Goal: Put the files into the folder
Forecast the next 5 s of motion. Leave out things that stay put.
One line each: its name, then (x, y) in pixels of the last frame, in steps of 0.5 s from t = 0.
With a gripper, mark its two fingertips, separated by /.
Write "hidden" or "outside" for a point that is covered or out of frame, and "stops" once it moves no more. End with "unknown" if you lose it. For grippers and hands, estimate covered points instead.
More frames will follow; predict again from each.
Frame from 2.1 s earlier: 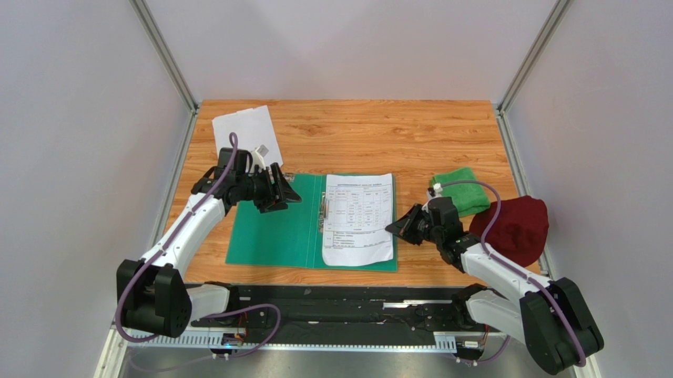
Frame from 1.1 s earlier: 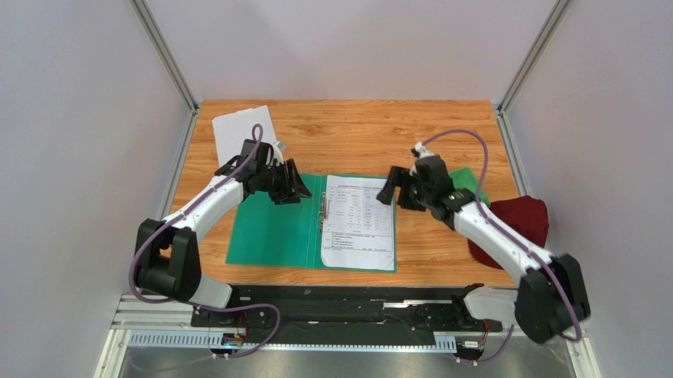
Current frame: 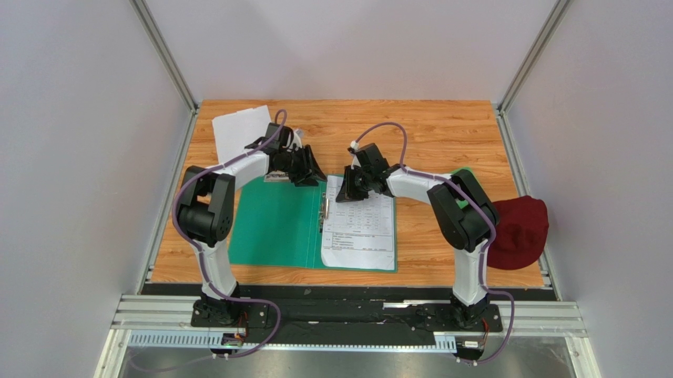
robot's left gripper: (319, 184)/(327, 179) (323, 186)/(329, 183) (320, 191)/(332, 186) (324, 191)/(334, 187) (329, 192)/(334, 189) (328, 204)/(334, 200) (304, 184)/(314, 178) (298, 192)/(308, 185) stops
robot's right gripper: (338, 199)/(338, 199) (335, 197)/(335, 197) (336, 197)/(336, 197) (336, 197)/(336, 197) (336, 197)/(336, 197) (336, 197)/(336, 197) (331, 187)/(336, 188) (323, 186)/(332, 193) (313, 198)/(318, 204) (316, 205)/(322, 211) (314, 208)/(318, 212)

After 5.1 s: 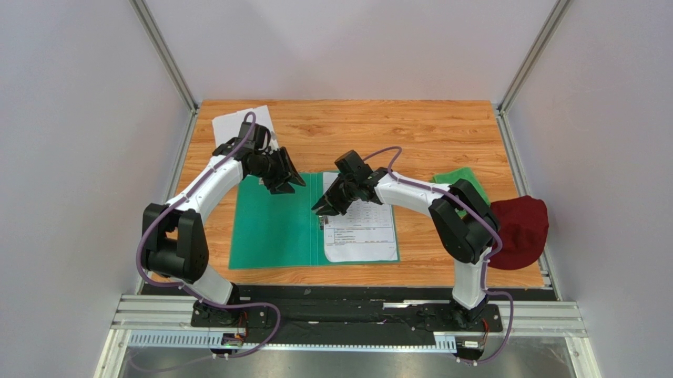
green folder: (316, 218) (316, 217) (316, 217) (319, 215) (320, 214) (321, 210) (321, 209) (321, 210) (321, 210) (322, 209) (351, 185)
printed paper sheets: (359, 217) (359, 215) (361, 214) (363, 203) (364, 199) (366, 197) (367, 197) (366, 198) (366, 198) (366, 196) (375, 152)
robot's left gripper: (295, 190)/(304, 184) (299, 187)/(308, 182) (316, 200)/(326, 195) (322, 203)/(322, 203) (319, 200)/(323, 199) (325, 197)/(325, 197) (325, 196)/(325, 196) (322, 196)/(329, 195) (262, 163)/(284, 153) (244, 216)/(260, 199) (243, 189)/(258, 175)
robot's right gripper: (314, 208)/(316, 212) (316, 216)/(316, 216) (324, 223)/(324, 223) (332, 219)/(332, 219) (334, 216)/(334, 216) (336, 213)/(336, 213) (343, 214)/(343, 214) (345, 209)/(346, 209) (316, 189)/(332, 187) (319, 213)/(333, 208) (353, 175)/(369, 170)

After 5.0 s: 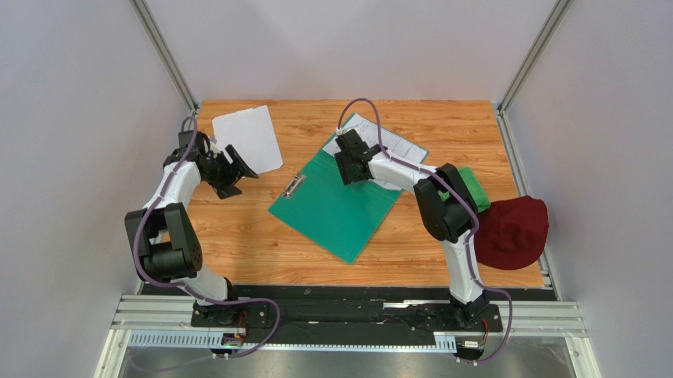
printed paper sheets: (375, 152) (369, 141) (366, 141) (355, 143) (354, 143) (354, 143) (353, 143) (354, 143) (354, 143) (355, 143) (363, 149)
robot's left gripper: (243, 191)/(257, 176) (288, 192)/(304, 185) (308, 204)/(313, 201) (308, 218)/(315, 213) (310, 206)/(314, 203) stops
robot's right gripper: (351, 179)/(366, 174) (330, 175)/(347, 175) (322, 202)/(327, 203) (321, 223)/(326, 224) (316, 225)/(320, 225) (316, 224)/(320, 225) (315, 226)/(318, 227) stops

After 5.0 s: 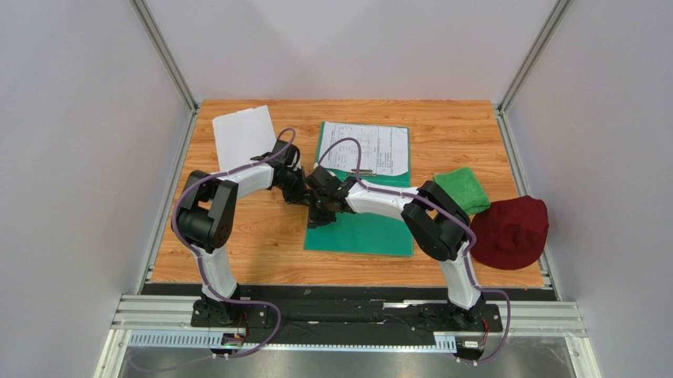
green folder: (361, 188) (356, 180) (360, 184) (361, 191) (350, 192) (347, 192) (347, 192) (345, 189) (344, 182) (341, 174) (341, 173)
printed paper sheets: (364, 149) (353, 141) (357, 144) (357, 151) (341, 151) (338, 151) (337, 151) (336, 149) (332, 144) (323, 138) (320, 138)
robot's left gripper: (312, 205)/(312, 205) (312, 202)/(312, 202) (313, 204)/(313, 204) (313, 213)/(313, 213) (304, 217)/(304, 217) (304, 220)/(304, 220) (304, 220)/(304, 220) (303, 218)/(303, 218) (301, 215)/(301, 215) (305, 208)/(305, 208) (308, 209)/(308, 209)
robot's right gripper: (313, 225)/(313, 225) (321, 224)/(321, 224) (333, 211)/(333, 211) (315, 223)/(323, 223) (311, 233)/(314, 233) (308, 238)/(311, 238) (307, 242)/(309, 242) (310, 239)/(310, 239) (313, 238)/(313, 238) (320, 229)/(320, 229) (322, 225)/(322, 225)

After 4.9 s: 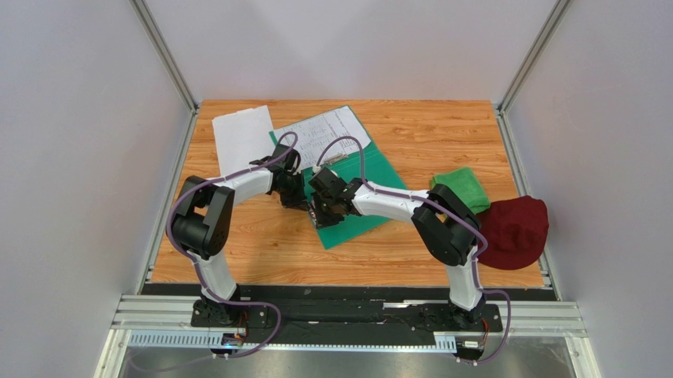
green folder: (341, 173) (341, 173) (352, 194) (359, 207) stops
printed paper sheets: (321, 138) (320, 139) (347, 155) (365, 165) stops
blank white paper sheets: (247, 143) (247, 143) (247, 143) (247, 143) (247, 143) (247, 143) (247, 143) (247, 143) (249, 156) (253, 176) (252, 176)
robot's left gripper: (307, 209)/(307, 209) (309, 210)/(309, 210) (306, 216)/(306, 216) (278, 197)/(287, 195) (290, 249)/(297, 244) (307, 209)/(313, 202) (254, 148)/(274, 137) (235, 155)/(250, 142) (245, 175)/(257, 158) (250, 193)/(262, 175) (250, 193)/(262, 175)
robot's right gripper: (320, 225)/(320, 225) (325, 228)/(325, 228) (336, 214)/(336, 214) (349, 227)/(349, 227) (350, 217)/(352, 217) (360, 216)/(363, 216) (343, 207)/(358, 206) (288, 157)/(305, 160) (281, 160)/(298, 163) (282, 180)/(296, 180) (273, 190)/(287, 191)

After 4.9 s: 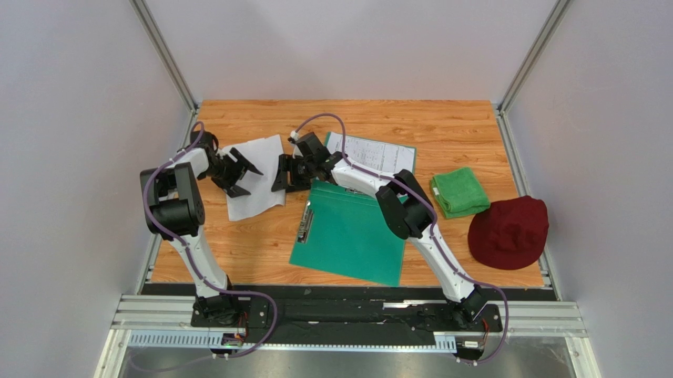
blank white paper sheets: (252, 176) (252, 176) (254, 177) (256, 179) (328, 229) (366, 238) (358, 237) (354, 240) stops
robot's left gripper: (250, 192)/(262, 175) (251, 192)/(262, 175) (252, 193)/(263, 175) (239, 174)/(254, 156) (252, 158)/(273, 149) (293, 178)/(310, 171) (301, 187)/(318, 180) stops
robot's right gripper: (274, 190)/(288, 191) (270, 183)/(283, 188) (270, 178)/(280, 181) (278, 182)/(278, 182) (350, 224)/(350, 224) (400, 227)/(400, 227) (390, 221)/(390, 221) (384, 225)/(384, 225) (386, 224)/(386, 224) (382, 221)/(382, 221) (378, 220)/(383, 213)

